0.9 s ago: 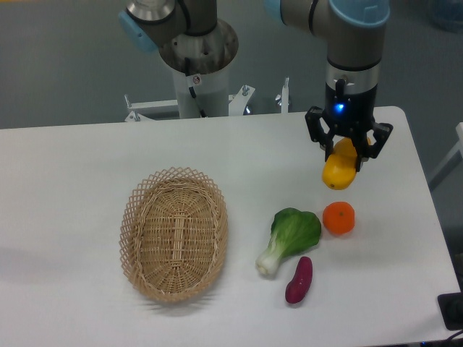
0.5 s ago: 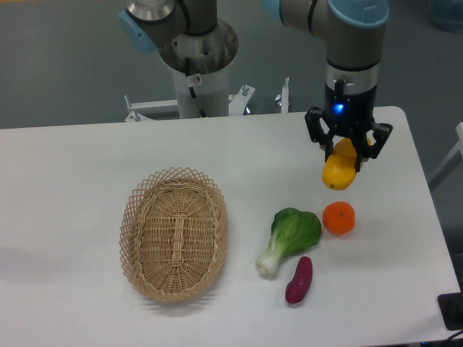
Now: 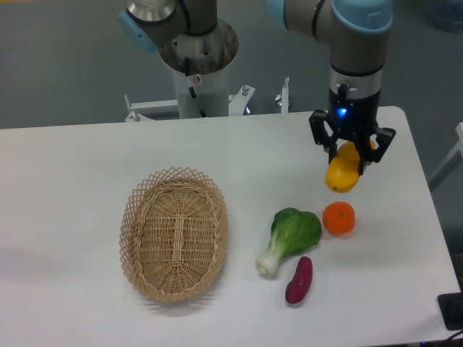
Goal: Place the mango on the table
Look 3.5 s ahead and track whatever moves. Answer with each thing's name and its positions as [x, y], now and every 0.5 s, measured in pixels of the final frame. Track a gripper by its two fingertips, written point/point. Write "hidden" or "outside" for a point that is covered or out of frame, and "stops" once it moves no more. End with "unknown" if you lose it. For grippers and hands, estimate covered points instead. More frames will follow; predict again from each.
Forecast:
yellow mango: [344, 166] [365, 188] [380, 217] [367, 253] [348, 267] [339, 272] stops
gripper: [356, 171]/[334, 164] [379, 183]/[359, 174] [396, 218]/[376, 210] [382, 266]/[363, 256] [356, 274]/[339, 264] [350, 272]/[331, 260] [363, 274]/[327, 252] [382, 257]/[342, 236]

